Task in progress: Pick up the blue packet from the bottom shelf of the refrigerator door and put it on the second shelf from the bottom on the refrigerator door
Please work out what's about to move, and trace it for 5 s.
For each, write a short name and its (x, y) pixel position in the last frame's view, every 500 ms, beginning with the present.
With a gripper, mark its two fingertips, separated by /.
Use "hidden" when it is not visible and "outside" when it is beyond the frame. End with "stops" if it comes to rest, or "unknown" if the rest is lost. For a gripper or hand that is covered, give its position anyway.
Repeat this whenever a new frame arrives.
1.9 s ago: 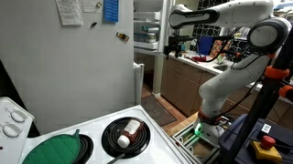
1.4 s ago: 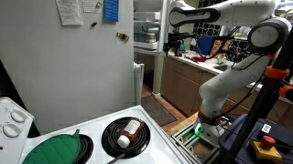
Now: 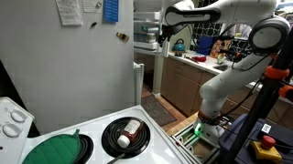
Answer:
gripper: (168, 42)/(161, 47) (164, 38)/(158, 44) (163, 32)/(159, 40) (157, 25)/(155, 35) (154, 26)/(153, 36) (151, 27)/(149, 36) (148, 25)/(146, 33) (146, 26)/(145, 33) (146, 26)/(145, 32) (146, 29)/(145, 30) (145, 29)/(145, 29)

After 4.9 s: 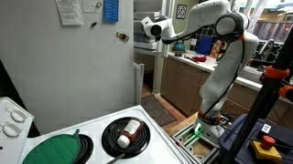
blue packet: (147, 31) (147, 29) (146, 27) (146, 25) (147, 20) (148, 15) (148, 10) (145, 8) (143, 5) (142, 3) (141, 1)
gripper: (145, 30)/(145, 30) (144, 27)/(144, 27) (145, 26)/(145, 27) (147, 23)/(147, 23) (146, 23)/(146, 23) (148, 17)/(148, 17) (151, 8)/(151, 8) (146, 2)/(146, 3) (145, 3)/(145, 3) (144, 2)/(144, 2) outside

